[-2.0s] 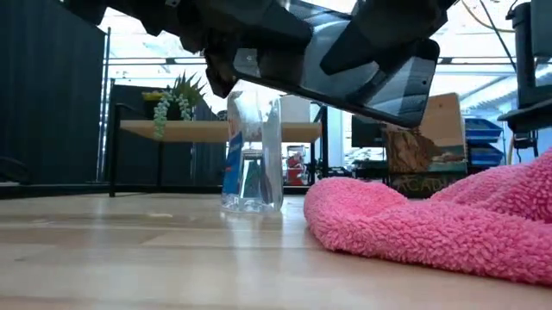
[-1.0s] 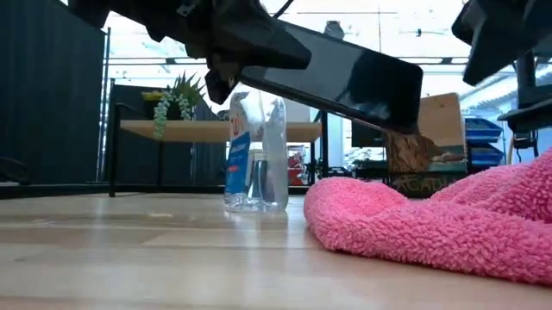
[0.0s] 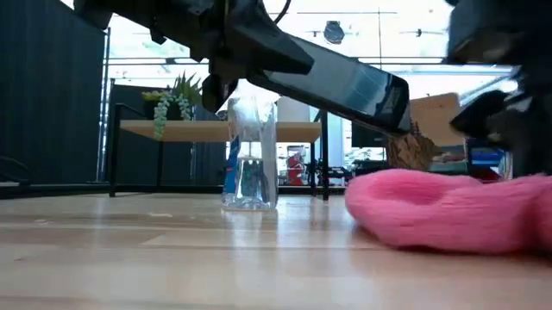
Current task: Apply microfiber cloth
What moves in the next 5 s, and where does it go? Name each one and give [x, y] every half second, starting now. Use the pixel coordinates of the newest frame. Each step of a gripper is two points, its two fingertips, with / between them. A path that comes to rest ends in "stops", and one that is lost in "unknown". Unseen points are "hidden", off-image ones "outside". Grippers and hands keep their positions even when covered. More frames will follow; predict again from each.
black smartphone: [328, 82] [329, 79] [333, 88] [338, 78] [336, 72] [332, 80] [332, 77] [332, 76] [338, 62] [335, 63] [336, 45]
pink microfiber cloth: [457, 212] [326, 114] [365, 138] [418, 158] [466, 127] [459, 89] [398, 80] [355, 83] [438, 92] [456, 77] [353, 72]
left gripper: [312, 65]/[304, 71] [314, 64]/[305, 70] [314, 73]/[305, 79] [315, 60]/[307, 67] [314, 53]/[306, 60] [313, 65]/[304, 71] [313, 63]/[305, 70] [314, 63]/[305, 70] [318, 48]/[309, 55] [315, 51]/[307, 58] [317, 36]/[308, 43]
right gripper: [516, 191]/[528, 195] [295, 52]/[306, 59] [331, 85]/[342, 92] [384, 114]/[396, 121] [433, 86]/[444, 93] [429, 46]/[439, 54] [376, 38]/[386, 45] [339, 41]/[349, 49] [419, 48]/[430, 57] [434, 15]/[445, 24] [338, 24]/[347, 33]

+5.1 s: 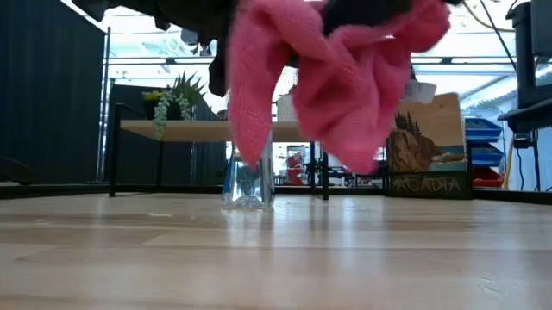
black smartphone: [336, 41] [345, 45] [335, 47] [332, 48] [332, 51] [334, 46] [339, 28] [339, 29] [336, 34] [329, 58] [318, 93]
pink microfiber cloth: [332, 71] [450, 102] [466, 85] [383, 32] [429, 42] [451, 47] [384, 77] [365, 81] [362, 77] [472, 109] [479, 114]
left gripper: [317, 33]/[309, 40] [322, 33]/[313, 41] [317, 33]/[309, 42] [316, 31]/[307, 41] [315, 30]/[306, 39] [316, 26]/[308, 36] [321, 9]/[313, 19] [321, 11]/[313, 21] [320, 19]/[311, 28] [305, 38]/[300, 43] [274, 68]/[280, 62]
right gripper: [319, 26]/[328, 34] [436, 45]/[448, 52] [466, 38]/[474, 47] [361, 9]/[372, 15] [415, 2]/[426, 9] [490, 15]/[501, 22] [374, 31]/[384, 40] [346, 27]/[356, 35] [352, 17]/[362, 24] [457, 47]/[469, 56] [505, 48]/[517, 60]

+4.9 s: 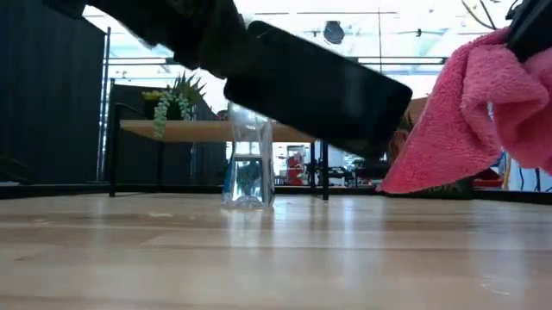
black smartphone: [317, 90] [318, 107] [322, 105] [329, 86] [333, 83] [330, 84] [329, 82] [332, 82] [318, 94] [325, 94] [328, 85]
pink microfiber cloth: [479, 116] [481, 104] [446, 105] [406, 132] [418, 147] [401, 127] [413, 113] [436, 133] [366, 107] [375, 113] [442, 132]
left gripper: [269, 64]/[278, 57] [292, 85]/[291, 82] [308, 89]/[303, 86] [314, 73]/[311, 68] [317, 70]/[314, 65] [316, 72]/[312, 67] [317, 72]/[313, 67] [319, 72]/[316, 67] [302, 87]/[299, 80] [309, 85]/[306, 79] [320, 75]/[316, 69]
right gripper: [505, 48]/[517, 60] outside outside [368, 66]/[380, 74] [379, 89]/[391, 98] [359, 71]/[370, 79] [373, 52]/[385, 59] [399, 74]/[412, 83] [320, 44]/[332, 50] [345, 53]/[356, 59] [423, 61]/[436, 69]

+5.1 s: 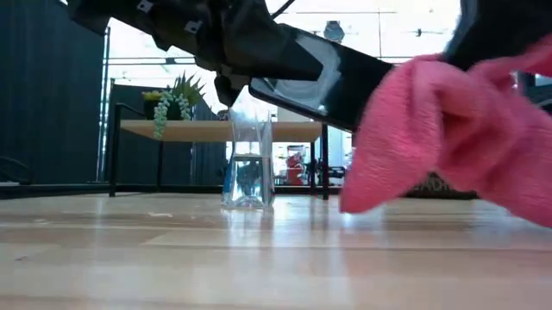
black smartphone: [328, 84] [341, 87] [335, 145] [349, 189] [355, 226] [358, 229] [362, 232] [407, 238] [412, 239] [416, 240] [419, 238]
pink microfiber cloth: [457, 136] [503, 156] [522, 183] [519, 179] [519, 179] [501, 190] [482, 202] [463, 184] [440, 161] [421, 175] [449, 193]
left gripper: [322, 72]/[317, 67] [292, 70]/[297, 60] [296, 140]/[302, 131] [287, 200]/[297, 177] [274, 209]/[304, 178] [255, 212]/[282, 194] [235, 215]/[260, 210] [263, 184]/[286, 180] [305, 169]/[312, 161] [294, 220]/[307, 211] [296, 220]/[314, 207]
right gripper: [440, 62]/[454, 71] outside outside outside outside outside [485, 191]/[500, 201] [448, 153]/[463, 165] [397, 113]/[409, 125] [370, 146]/[383, 157] [496, 171]/[515, 179]

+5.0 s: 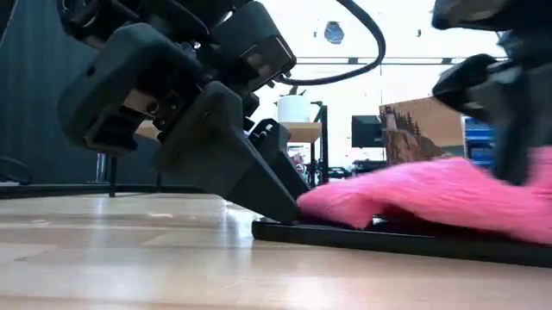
black smartphone: [418, 239] [422, 236] [404, 232] [399, 231] [406, 232] [414, 232] stops
pink microfiber cloth: [448, 196] [455, 142] [439, 139] [455, 92] [437, 124] [418, 178] [451, 180] [402, 161] [457, 186] [467, 150] [425, 191]
left gripper: [295, 220]/[314, 207] [304, 216]/[321, 203] [299, 191]/[309, 182] [307, 174]/[313, 167] [310, 192]/[316, 186] [310, 216]/[317, 210] stops
right gripper: [495, 177]/[514, 184] [499, 78]/[516, 84] [393, 74]/[406, 82] [412, 22]/[424, 29] [396, 71]/[408, 80] [388, 148]/[402, 157] [504, 155]/[515, 162] [329, 116]/[341, 125] [437, 154]/[453, 162] [472, 104]/[487, 111] [364, 164]/[379, 172]

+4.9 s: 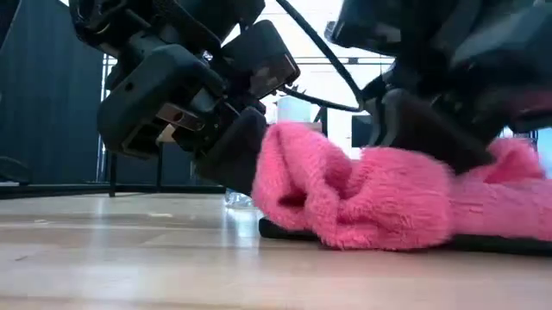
black smartphone: [414, 232] [416, 232] [397, 231] [397, 231] [406, 219] [415, 206] [413, 191] [405, 173] [383, 149] [334, 144] [302, 173]
pink microfiber cloth: [405, 191] [533, 188] [550, 177] [545, 200] [546, 211] [547, 221] [546, 222] [545, 215] [544, 210] hidden hidden
left gripper: [310, 216]/[317, 208] [312, 215]/[317, 208] [310, 151]/[317, 143] [240, 201]/[249, 195] [258, 212]/[267, 206] [276, 223]/[285, 217] [285, 227]/[293, 221] [286, 227]/[294, 221] [257, 194]/[267, 188] [243, 133]/[253, 126] [248, 106]/[256, 99]
right gripper: [364, 164]/[379, 172] outside outside [502, 85]/[534, 167] [466, 117]/[506, 193] [431, 149]/[479, 219] [407, 165]/[448, 216] [391, 172]/[416, 193] [384, 170]/[394, 166] [354, 170]/[358, 154] [331, 186]/[323, 164]

